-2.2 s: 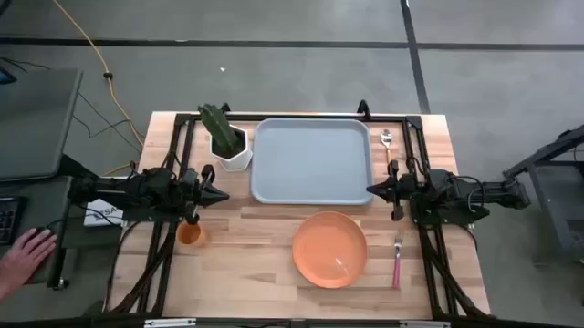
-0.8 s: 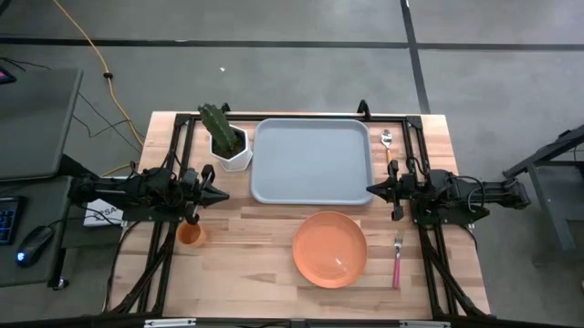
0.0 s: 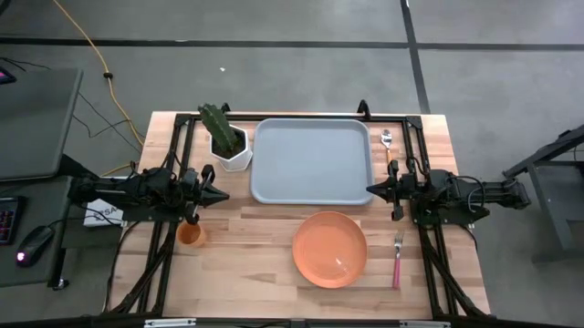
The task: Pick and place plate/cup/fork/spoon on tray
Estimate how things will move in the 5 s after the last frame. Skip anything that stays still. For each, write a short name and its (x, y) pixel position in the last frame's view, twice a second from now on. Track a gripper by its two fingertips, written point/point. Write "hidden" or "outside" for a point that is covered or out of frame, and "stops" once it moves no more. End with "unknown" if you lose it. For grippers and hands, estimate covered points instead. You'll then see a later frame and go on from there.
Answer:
robot's right gripper: (366, 189)/(366, 189) (366, 189)/(366, 189) (366, 189)/(366, 189) (366, 189)/(366, 189) (366, 189)/(366, 189) (366, 186)/(366, 186) (381, 177)/(381, 177) (400, 136)/(400, 136) (375, 132)/(384, 132) (382, 149)/(392, 149) (377, 156)/(387, 155)

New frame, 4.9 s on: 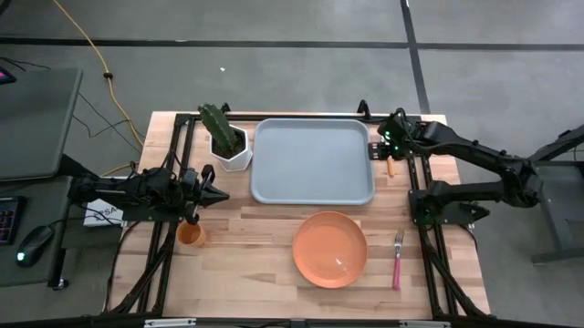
orange plate: (329, 250) (329, 250) (329, 250) (329, 250) (331, 252) (331, 241) (304, 161) (308, 160) (311, 160) stops
robot's right gripper: (378, 154)/(389, 153) (360, 173)/(367, 171) (349, 221)/(355, 215) (350, 225)/(357, 217) (347, 228)/(350, 224) (347, 217)/(347, 217) (337, 156)/(337, 156) (337, 158)/(337, 158) (342, 159)/(345, 159) (347, 151)/(353, 150) (372, 148)/(381, 146)

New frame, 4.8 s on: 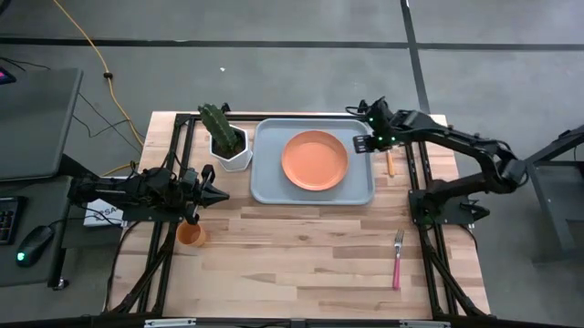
spoon with orange handle: (389, 152) (389, 152) (389, 152) (388, 152) (388, 152) (392, 146) (381, 136) (328, 144) (273, 154) (269, 160) (270, 163)
robot's right gripper: (366, 148)/(372, 147) (379, 150)/(391, 149) (383, 156)/(395, 157) (383, 160)/(395, 159) (387, 161)/(391, 161) (394, 156)/(395, 156) (381, 138)/(381, 138) (328, 154)/(328, 154) (273, 164)/(274, 164) (261, 169)/(262, 169) (268, 167)/(270, 167)

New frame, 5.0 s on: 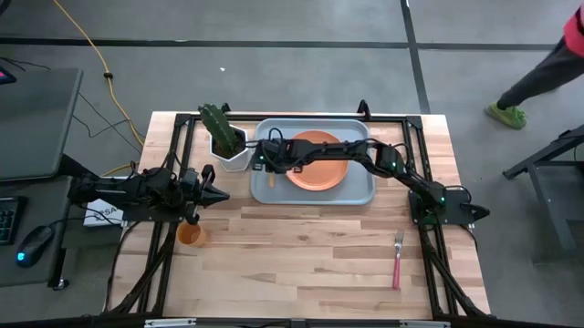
robot's right gripper: (269, 168)/(271, 168) (261, 167)/(263, 167) (262, 171)/(264, 171) (262, 170)/(265, 170) (260, 170)/(266, 171) (264, 166)/(271, 166) (280, 179)/(287, 174) (358, 250)/(366, 247) (396, 265)/(404, 265) (392, 266)/(400, 265) (397, 262)/(398, 262)

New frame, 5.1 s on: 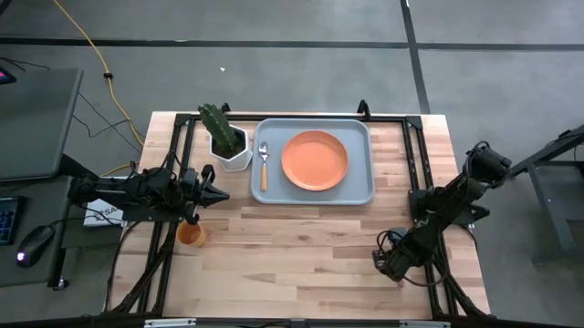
fork with pink handle: (398, 260) (397, 259) (363, 249) (298, 202) (278, 169) stops
robot's right gripper: (397, 262)/(398, 262) (395, 264)/(396, 264) (362, 254)/(363, 253) (297, 209)/(298, 209) (272, 168)/(272, 168) (275, 174)/(275, 174) (277, 170)/(277, 170) (275, 173)/(277, 173) (275, 171)/(277, 171) (273, 171)/(278, 171) (265, 165)/(271, 164)

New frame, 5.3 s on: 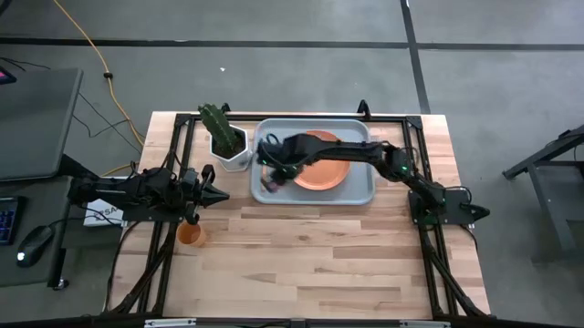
robot's left gripper: (229, 198)/(229, 198) (229, 198)/(229, 198) (229, 198)/(229, 198) (229, 198)/(229, 198) (226, 191)/(226, 191) (221, 181)/(221, 182) (242, 179)/(239, 188) (225, 213)/(220, 225) (203, 215)/(196, 227) (200, 217)/(193, 229) (199, 220)/(195, 227)
robot's right gripper: (281, 179)/(287, 175) (330, 203)/(336, 199) (343, 189)/(345, 184) (349, 177)/(350, 170) stops

